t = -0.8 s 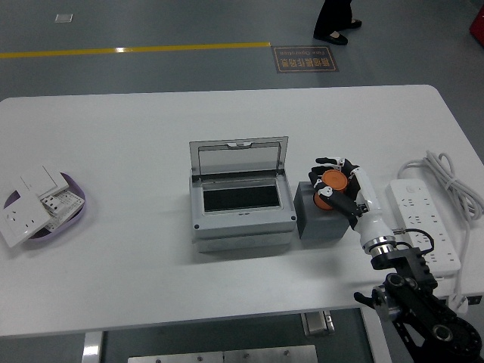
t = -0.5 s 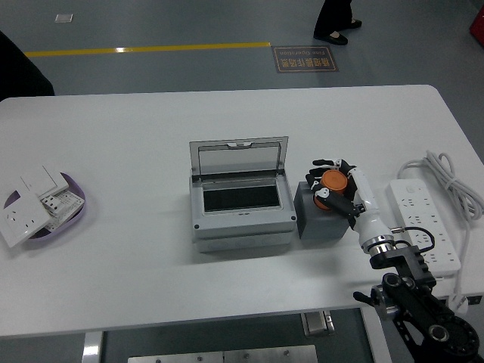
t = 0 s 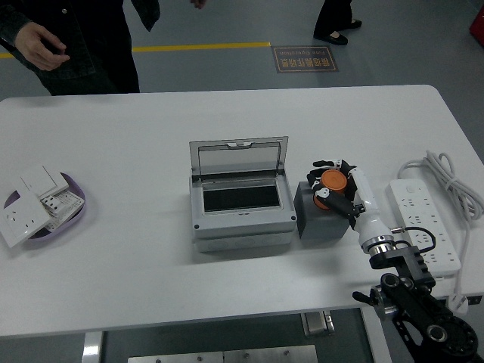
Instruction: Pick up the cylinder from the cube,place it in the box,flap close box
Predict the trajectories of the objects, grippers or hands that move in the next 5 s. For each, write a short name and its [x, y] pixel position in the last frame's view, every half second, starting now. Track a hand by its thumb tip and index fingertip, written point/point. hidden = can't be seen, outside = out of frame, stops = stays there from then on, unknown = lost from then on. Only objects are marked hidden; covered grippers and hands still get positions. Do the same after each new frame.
orange cylinder: [329, 190] [328, 189] [330, 175] [269, 172] [261, 177] [261, 179] [268, 178] [267, 179] [268, 179] [267, 181] [256, 194]
black and white robot hand: [315, 189]/[313, 164] [315, 188]/[311, 166] [316, 171]/[312, 151] [253, 170]/[241, 150] [239, 180]/[233, 148] [236, 186]/[234, 150] [242, 185]/[240, 154] [238, 183]/[239, 153] [238, 182]/[241, 152] [237, 183]/[242, 153] [235, 186]/[243, 155]
human hand on the left: [65, 48]/[69, 57] [171, 101]/[164, 126] [212, 141]/[190, 176] [213, 141]/[190, 177] [211, 141]/[190, 177] [211, 141]/[191, 177] [211, 140]/[191, 177] [211, 140]/[191, 177] [210, 140]/[191, 177] [211, 143]/[190, 177] [212, 144]/[190, 178]
human hand on the right: [191, 2]/[198, 8] [258, 85]/[272, 104] [262, 139]/[287, 172] [265, 137]/[289, 169] [266, 138]/[289, 168] [266, 138]/[290, 167] [266, 137]/[290, 166] [265, 137]/[290, 166] [265, 138]/[290, 166] stops

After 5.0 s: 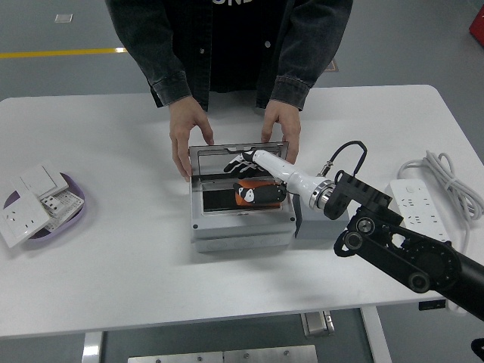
orange cylinder: [256, 194] [255, 202] stops
transparent hinged box lid: [238, 160] [238, 159] [237, 159] [238, 159] [239, 179] [239, 194] stops
black and white robot hand: [235, 186]/[243, 155] [250, 156]/[241, 136] [250, 136]/[240, 117] [252, 144]/[245, 128] [255, 164]/[247, 148] [264, 168]/[255, 150] [348, 144]/[345, 114] [425, 129]/[427, 89] [436, 133]/[443, 92] [428, 141]/[439, 100] [430, 144]/[441, 104]
human hand on the left: [212, 144]/[190, 178] [211, 142]/[190, 178] [213, 142]/[190, 178] [213, 142]/[190, 178] [212, 146]/[184, 182] [182, 113]/[160, 146] outside outside outside outside outside
human hand on the right: [265, 141]/[289, 166] [265, 139]/[288, 170] [264, 139]/[288, 175] [265, 139]/[287, 175] [268, 144]/[288, 177] [255, 125]/[267, 148] outside outside outside outside outside

